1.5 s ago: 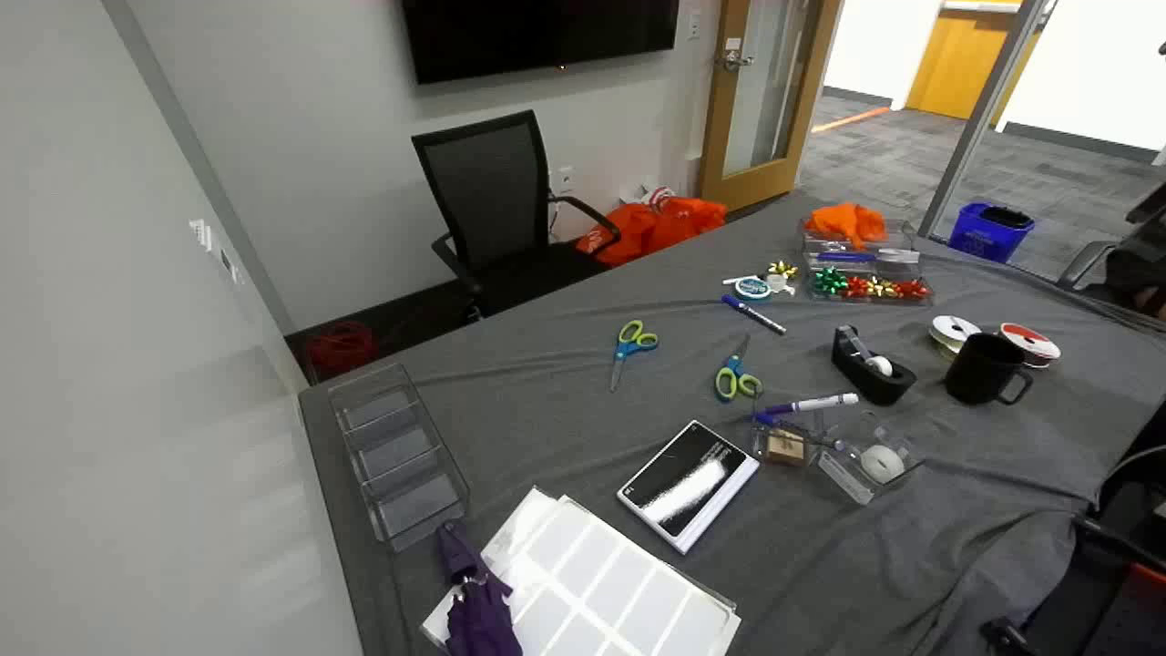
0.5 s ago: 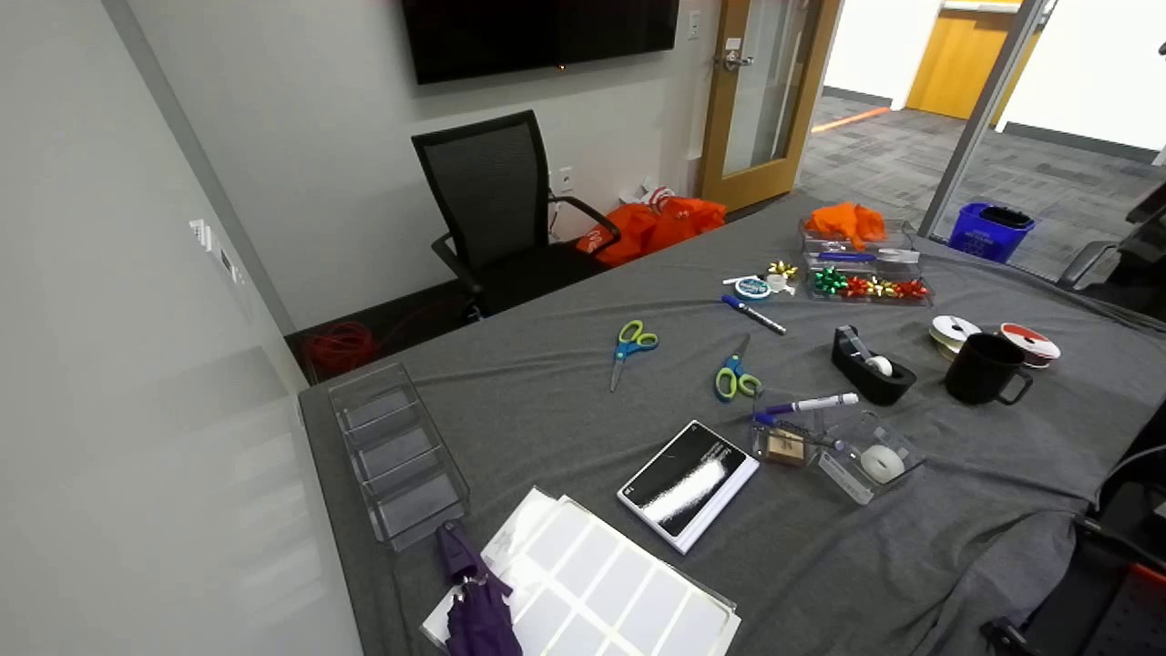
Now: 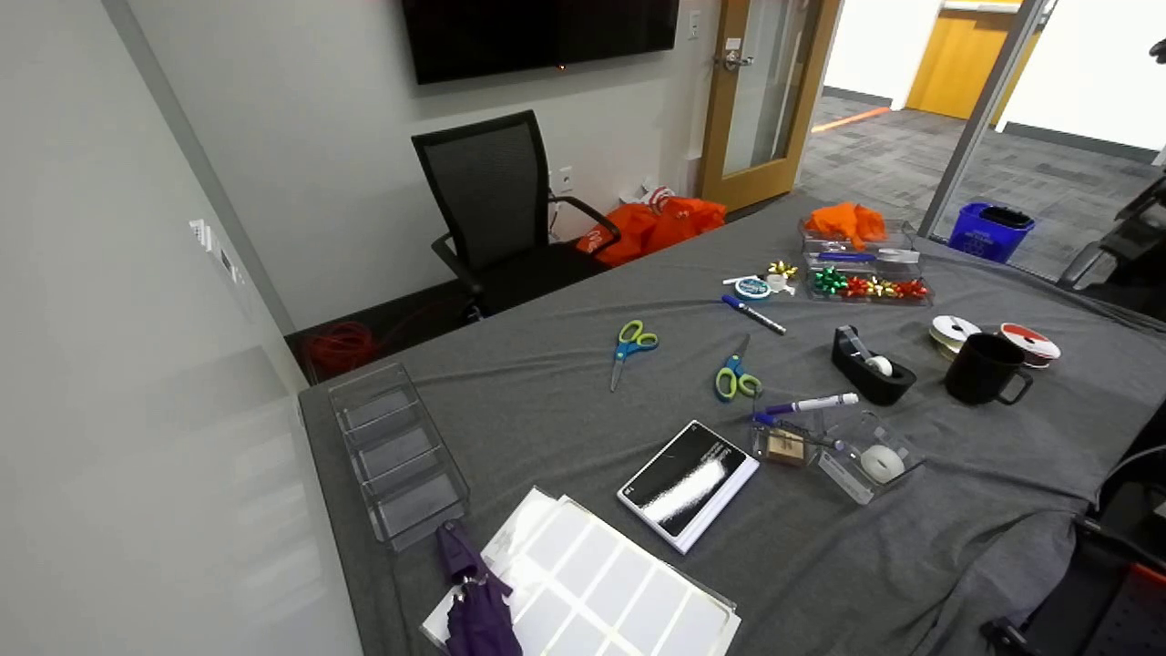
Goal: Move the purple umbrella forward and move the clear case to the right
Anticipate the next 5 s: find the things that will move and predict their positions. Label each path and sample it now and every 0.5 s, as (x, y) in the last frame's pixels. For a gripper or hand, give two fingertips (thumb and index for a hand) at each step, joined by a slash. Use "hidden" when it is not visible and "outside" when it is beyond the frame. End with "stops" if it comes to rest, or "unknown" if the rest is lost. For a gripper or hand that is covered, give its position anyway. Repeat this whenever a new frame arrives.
gripper: (1127, 216)/(1116, 244) (957, 265)/(917, 277) (825, 304)/(772, 309) (825, 294)/(773, 297) (747, 359)/(698, 363) (677, 423)/(629, 425) (674, 423)/(626, 425) (641, 446)/(584, 450) (580, 458)/(517, 458) (539, 484)/(475, 488) (530, 512)/(468, 526)

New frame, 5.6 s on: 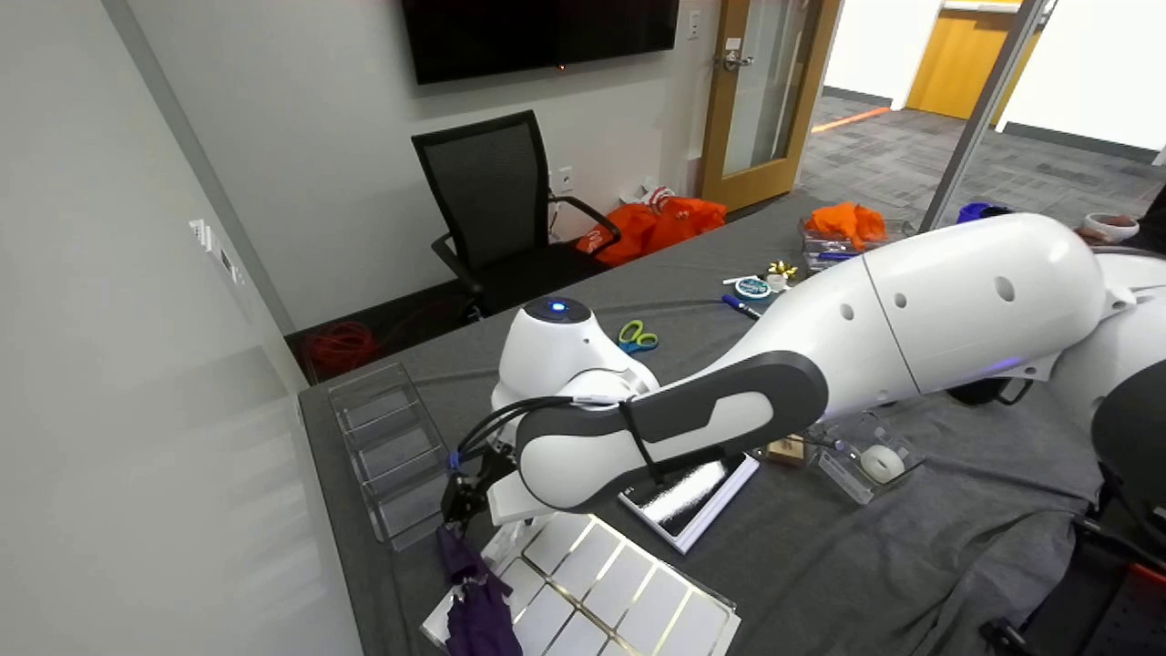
human hand: (1108, 220)/(1099, 239) (1112, 226)/(1099, 249) (1115, 233)/(1102, 259) (1116, 242)/(1102, 269) (1116, 243)/(1115, 274) (1130, 235)/(1136, 265) (1155, 216)/(1157, 241) (1155, 212)/(1159, 234) (1156, 224)/(1159, 247) (1150, 233)/(1149, 256) (1158, 220)/(1161, 244)
gripper: (524, 517)/(464, 531) (522, 534)/(460, 552) (519, 545)/(457, 565) (515, 547)/(453, 567) (521, 538)/(458, 559) (584, 521)/(527, 549) (596, 514)/(541, 544) (549, 522)/(488, 549) (507, 557)/(440, 582) (502, 576)/(447, 597) (482, 580)/(460, 588)

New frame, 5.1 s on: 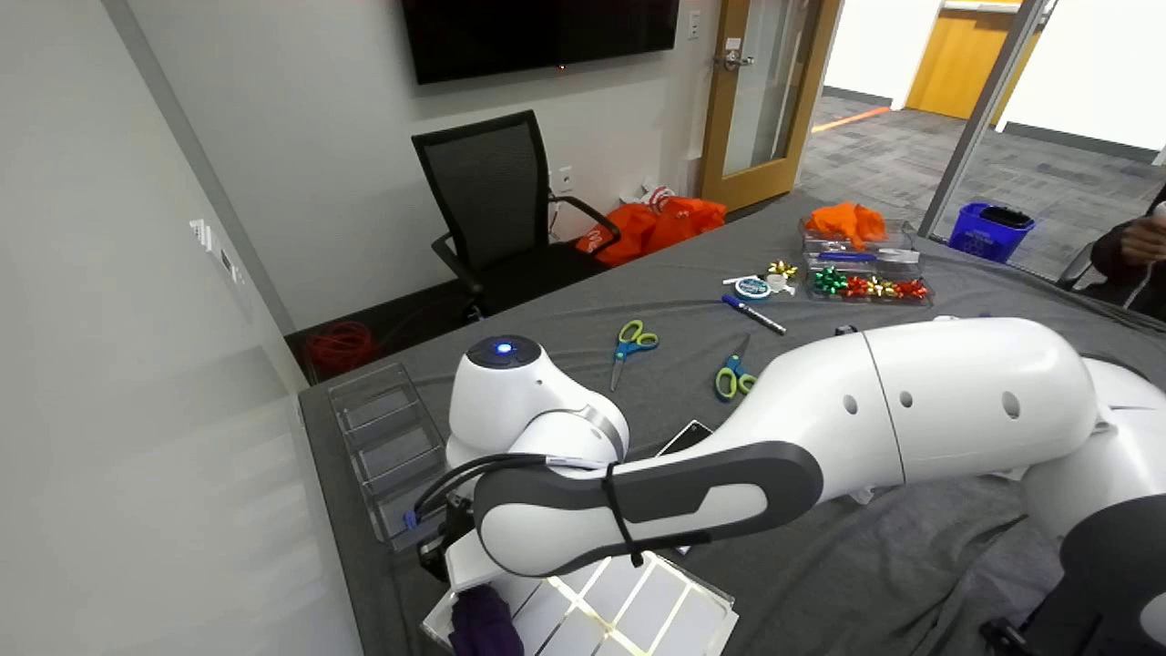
purple umbrella: (483, 627) (479, 623) (530, 623) (585, 623) (635, 583) (684, 532) (629, 545) (599, 507) (561, 492) stops
human hand: (1159, 219)/(1162, 242) outside outside outside outside (1122, 182)/(1126, 200) outside outside outside outside outside
gripper: (478, 580)/(461, 586) (470, 574)/(457, 579) (487, 542)/(474, 547) (507, 493)/(495, 498) (562, 431)/(551, 435) (597, 392)/(587, 394) (601, 396)/(590, 397) (604, 370)/(594, 369) (604, 366)/(595, 364) (596, 362)/(585, 359) (608, 361)/(569, 354)

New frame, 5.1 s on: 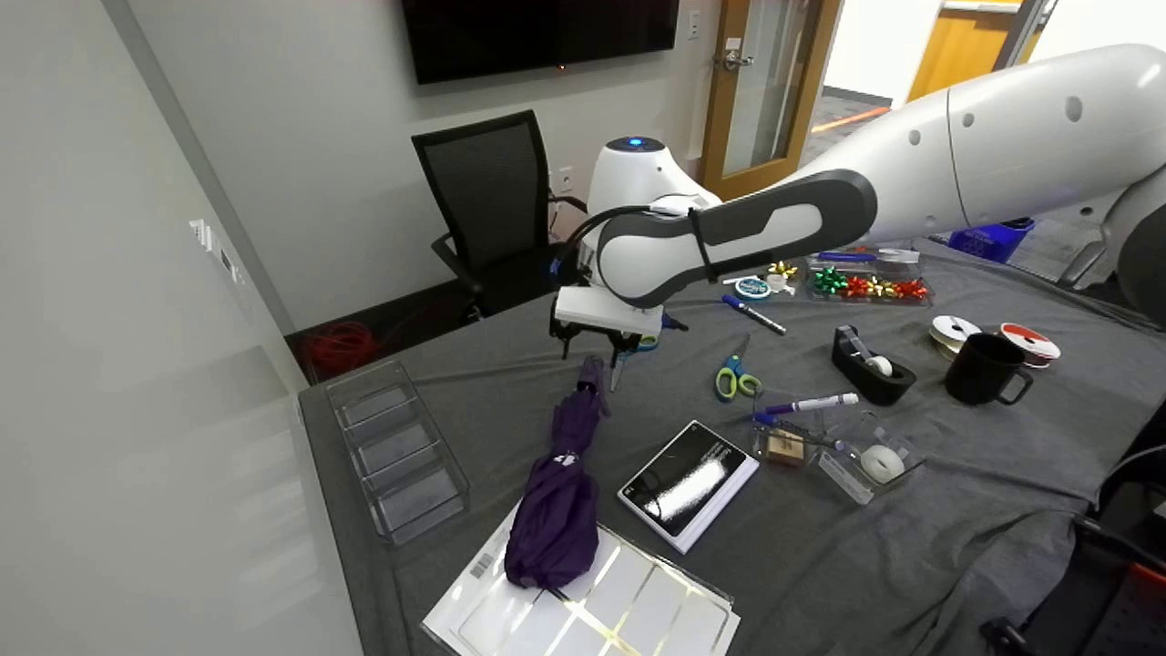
human hand: outside outside (1140, 171)/(1144, 186) outside outside outside (1162, 241)/(1164, 259) (1159, 244)/(1162, 267) (1151, 249)/(1156, 273) stops
gripper: (611, 362)/(568, 355) (615, 380)/(559, 380) (603, 376)/(545, 383) (590, 360)/(534, 375) (586, 371)/(530, 387) (562, 404)/(509, 420) (526, 430)/(473, 440) (503, 444)/(449, 452) (499, 458)/(444, 467) (513, 462)/(458, 473) (519, 472)/(466, 484)

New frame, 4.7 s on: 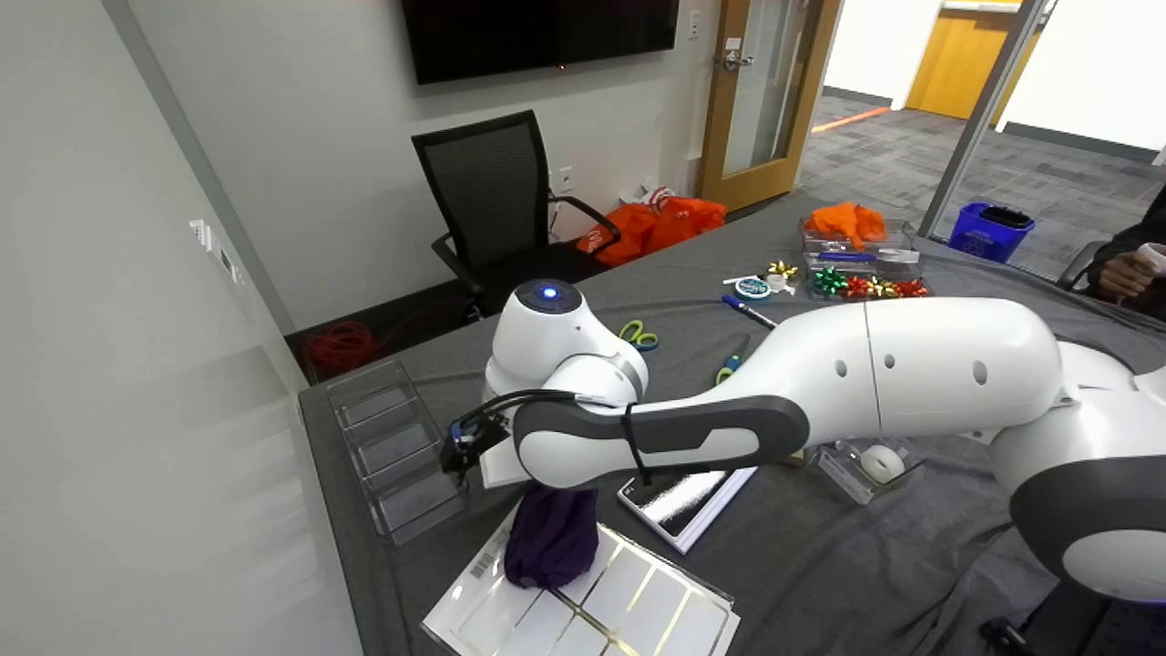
clear plastic compartment case: (395, 448) (402, 447) (410, 445) (419, 430) (424, 404) (445, 395) (483, 396) (505, 390) (514, 387) stops
human hand: (1144, 251)/(1150, 273) (1144, 248)/(1150, 270) (1154, 235)/(1158, 257) (1157, 220)/(1162, 241) outside outside outside outside outside outside outside
gripper: (517, 466)/(461, 478) (514, 475)/(471, 485) (498, 480)/(485, 483) (493, 475)/(488, 476) (487, 437)/(482, 438) (498, 402)/(493, 403) (561, 402)/(556, 404) (579, 386)/(576, 389) (585, 349)/(582, 352) (591, 331)/(585, 337) (563, 349)/(530, 370)

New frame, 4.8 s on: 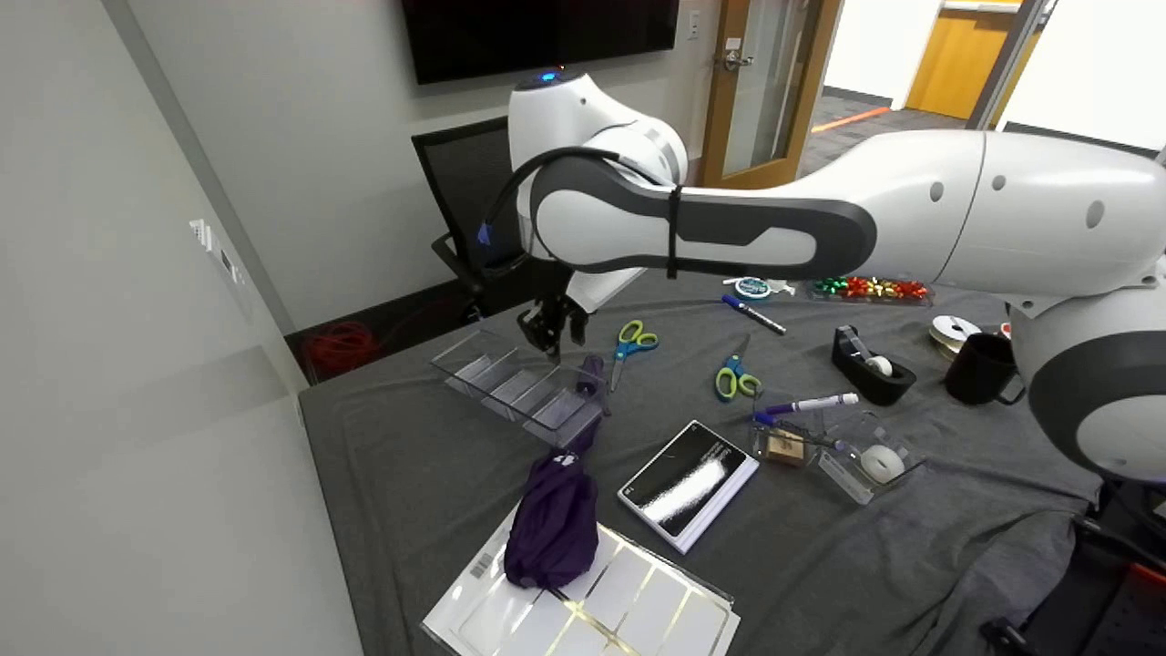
clear plastic compartment case: (517, 388) (517, 388) (517, 388) (517, 388) (517, 388) (519, 389) (523, 390) (527, 390) (552, 382) (556, 364) (567, 337)
human hand: outside outside (1159, 188)/(1162, 206) (1151, 193)/(1154, 212) (1141, 201)/(1143, 219) (1135, 211)/(1137, 231) (1133, 222)/(1135, 244) (1134, 224)/(1136, 246) (1151, 194)/(1153, 217) (1161, 162)/(1164, 179) outside
gripper: (578, 340)/(558, 356) (550, 359)/(500, 384) (569, 395)/(521, 426) (576, 403)/(531, 437) (572, 402)/(527, 434) (570, 409)/(526, 441) (579, 425)/(539, 456) (572, 438)/(554, 451) (564, 442)/(562, 443) (556, 422)/(554, 423) (558, 387)/(556, 388)

